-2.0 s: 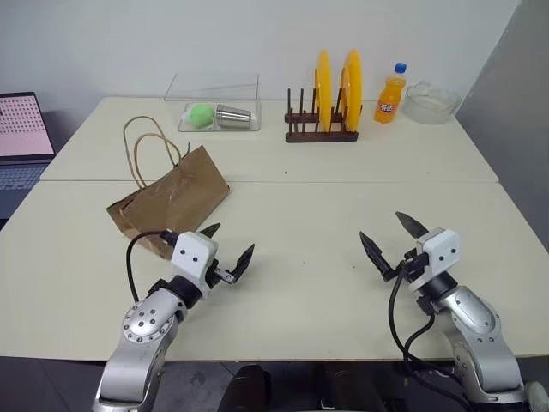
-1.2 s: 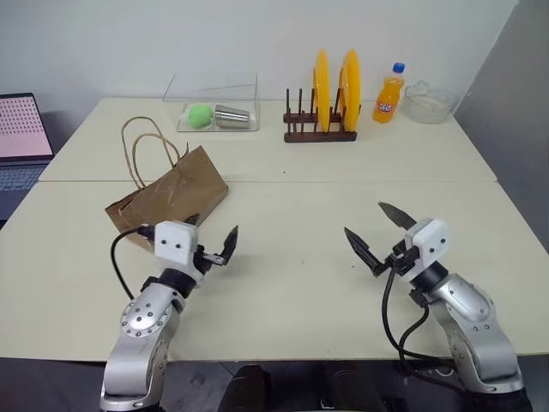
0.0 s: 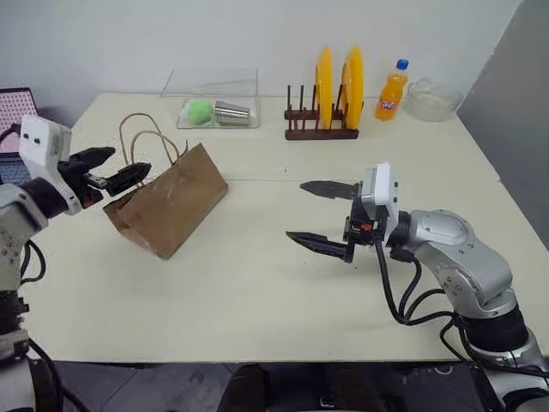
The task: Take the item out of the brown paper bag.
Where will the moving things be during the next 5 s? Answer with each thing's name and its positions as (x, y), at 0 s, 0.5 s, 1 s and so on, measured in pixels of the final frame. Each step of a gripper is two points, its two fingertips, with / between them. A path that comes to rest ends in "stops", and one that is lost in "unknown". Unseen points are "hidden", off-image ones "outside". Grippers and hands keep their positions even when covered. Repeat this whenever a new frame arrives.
brown paper bag: (169, 200) (165, 199) (163, 197) (170, 172) (252, 168) (277, 171) (301, 170) (301, 174) (294, 181) (290, 182) (288, 182)
left gripper: (116, 149)/(151, 165) (124, 125)/(152, 140) (137, 130)/(140, 133) (185, 90)/(187, 94) (258, 84)/(260, 88) (297, 88)/(299, 92) (329, 89)/(330, 93) (325, 96)/(329, 110) (302, 104)/(314, 136) (255, 130)/(267, 161) (229, 174)/(248, 200)
right gripper: (299, 185)/(286, 233) (301, 184)/(286, 231) (302, 183)/(286, 230) (320, 200)/(305, 246) (349, 207)/(330, 250) (366, 216)/(342, 253) (382, 221)/(354, 253) (381, 221)/(351, 252) (373, 220)/(344, 252) (369, 206)/(341, 239) (362, 167)/(343, 191)

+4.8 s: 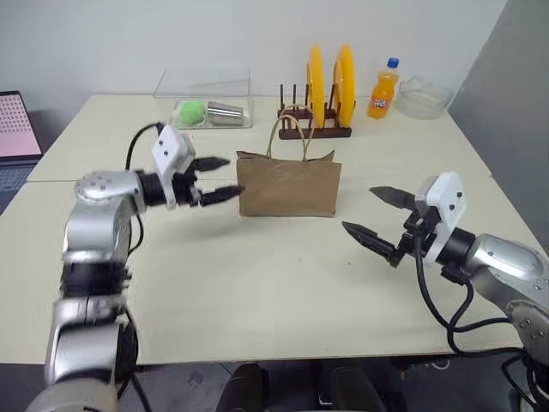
brown paper bag: (288, 182) (288, 182) (288, 182) (289, 188) (290, 209) (289, 239) (289, 239) (289, 239) (289, 239) (293, 239) (293, 229)
left gripper: (231, 161)/(245, 188) (226, 193)/(251, 217) (228, 215)/(255, 241) (233, 236)/(256, 266) (235, 248)/(255, 283) (237, 254)/(253, 292) (252, 259)/(256, 299) (279, 263)/(270, 304) (296, 268)/(278, 308) (299, 290)/(289, 309) (310, 252)/(310, 259)
right gripper: (369, 189)/(341, 221) (351, 133)/(345, 145) (332, 133)/(334, 137) (328, 165)/(330, 169) (329, 182)/(329, 186) (325, 191)/(325, 195) (334, 223)/(332, 233) (339, 260)/(334, 278) (345, 281)/(337, 304) (346, 280)/(339, 303) (342, 289)/(338, 316)

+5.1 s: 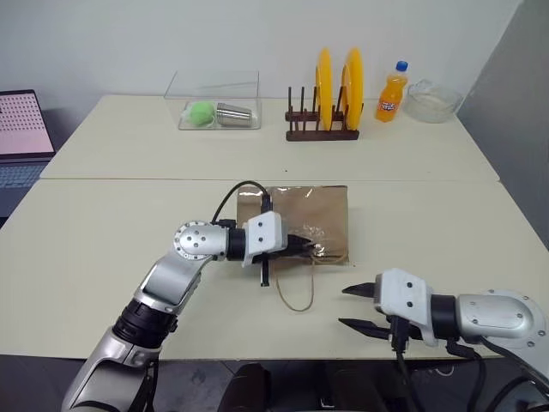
brown paper bag: (293, 227) (294, 220) (297, 220) (298, 215) (299, 212) (299, 211) (298, 210) (298, 211) (298, 212) (298, 214) (291, 214)
left gripper: (313, 241)/(315, 246) (315, 229)/(317, 234) (319, 210)/(321, 215) (318, 138)/(319, 142) (314, 153)/(315, 157) (320, 155)/(320, 158) (322, 154)/(322, 158) (324, 154)/(324, 158) (323, 154)/(323, 158) (320, 155)/(320, 159) (314, 157)/(314, 160)
right gripper: (341, 291)/(338, 319) (302, 274)/(302, 300) (302, 295)/(302, 298) (302, 299)/(302, 301) (309, 285)/(310, 312) (298, 224)/(290, 249) (281, 206)/(277, 231) (279, 206)/(277, 230) (283, 208)/(281, 231) stops

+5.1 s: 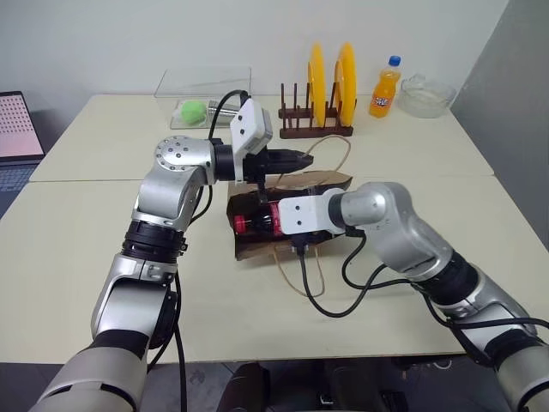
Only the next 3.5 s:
brown paper bag: (289, 214) (290, 207) (289, 204) (288, 206) (288, 206) (287, 203) (285, 194) (283, 185)
cola bottle with red cap: (280, 220) (285, 185) (399, 144) (396, 199) (395, 203) (392, 197) stops
left gripper: (313, 157)/(313, 161) (312, 157)/(312, 161) (308, 157)/(308, 161) (310, 158)/(310, 161) (310, 158)/(310, 161) (307, 155)/(307, 158) (285, 125)/(293, 143) (261, 94)/(277, 128)
right gripper: (283, 207)/(283, 234) (300, 164)/(299, 218) (404, 132)/(391, 172) (402, 187)/(397, 215) (402, 187)/(397, 220) (405, 165)/(398, 209) (384, 172)/(366, 211) (363, 180)/(332, 214)

